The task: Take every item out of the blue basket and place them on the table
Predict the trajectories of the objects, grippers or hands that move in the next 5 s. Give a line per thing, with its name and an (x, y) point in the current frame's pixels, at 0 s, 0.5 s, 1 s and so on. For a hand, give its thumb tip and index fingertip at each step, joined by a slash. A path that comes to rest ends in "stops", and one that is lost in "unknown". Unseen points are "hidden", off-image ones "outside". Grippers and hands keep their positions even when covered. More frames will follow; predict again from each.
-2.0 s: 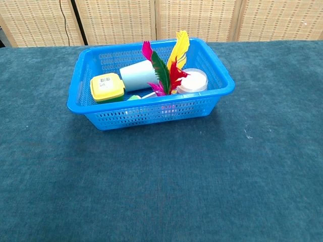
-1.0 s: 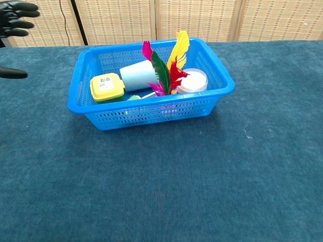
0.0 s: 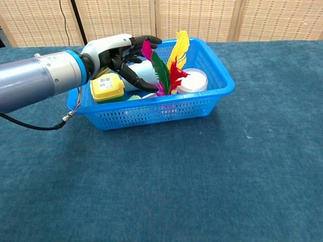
colorful feather shuttlecock: (169, 70) (172, 65) (153, 34) (69, 13) (31, 55) (30, 58) stops
left robot hand: (157, 89)/(161, 41) (162, 70)/(165, 56) (140, 30)/(144, 20) outside (10, 35)/(2, 13) outside outside outside outside outside outside
right robot hand: outside outside outside outside outside outside outside (214, 66)/(182, 14) (193, 78)/(166, 33) (199, 91)/(169, 55) (198, 92)/(174, 65)

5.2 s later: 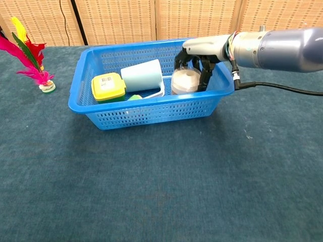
snack jar with white lid: (185, 86) (211, 30) (271, 27) (291, 65) (288, 87) stops
green box with yellow lid: (110, 91) (110, 91) (110, 91) (110, 91) (110, 91) (110, 91) (110, 91) (110, 91) (111, 90) (112, 88) (109, 60)
light blue mug: (143, 77) (143, 77) (143, 77) (143, 77) (143, 77) (143, 77) (143, 77) (143, 77) (144, 78) (148, 79) (152, 80)
left robot hand: outside outside outside outside outside outside (80, 74)/(109, 26) (102, 98)/(129, 59) (102, 102)/(125, 67) (111, 99)/(128, 70) (106, 71)/(123, 43)
right robot hand: (197, 93)/(176, 69) outside (301, 54)/(288, 21) (305, 67)/(285, 27) (308, 80)/(281, 33) outside outside outside outside outside outside

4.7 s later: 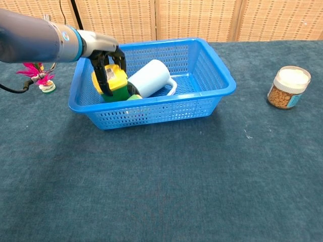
green box with yellow lid: (112, 84) (107, 44) (155, 77) (164, 144) (168, 162) stops
light blue mug: (150, 80) (153, 80) (153, 80) (153, 80) (153, 80) (153, 80) (153, 80) (153, 80) (153, 80) (151, 80) (151, 69)
left robot hand: (111, 95)/(125, 70) (102, 54)/(121, 25) (134, 99)/(180, 55) (143, 166)/(192, 132) (142, 149)/(203, 91) (124, 56)/(146, 0) (147, 58)/(156, 8) (160, 81)/(157, 41) (164, 83)/(153, 51) (159, 79)/(152, 58) (160, 67)/(153, 47)

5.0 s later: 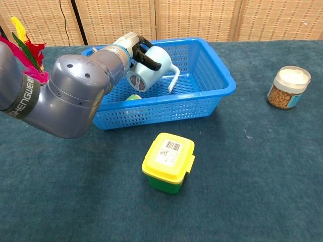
light blue mug: (151, 69) (169, 32) (220, 47) (257, 113) (244, 116) (245, 126) (259, 151) stops
left robot hand: (160, 67)/(153, 47) (176, 28)/(175, 2) (221, 49)/(248, 5) (261, 120)/(292, 83) (249, 121)/(283, 65) (182, 63)/(213, 5) (126, 77)/(155, 38) (112, 97)/(147, 60) (111, 102)/(153, 71) (112, 108)/(157, 84) (120, 104)/(161, 88)

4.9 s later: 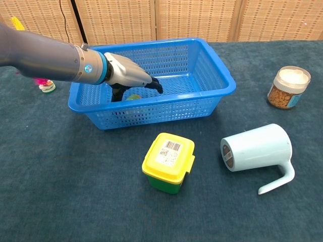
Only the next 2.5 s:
small green jar with gold lid: (134, 103) (142, 77) (132, 49) (48, 37) (21, 91) (48, 109)
left robot hand: (119, 109)/(161, 93) (128, 85)/(160, 67) (120, 61)/(144, 40) (39, 53)/(65, 31) (15, 106)/(36, 81) (12, 132)/(34, 80)

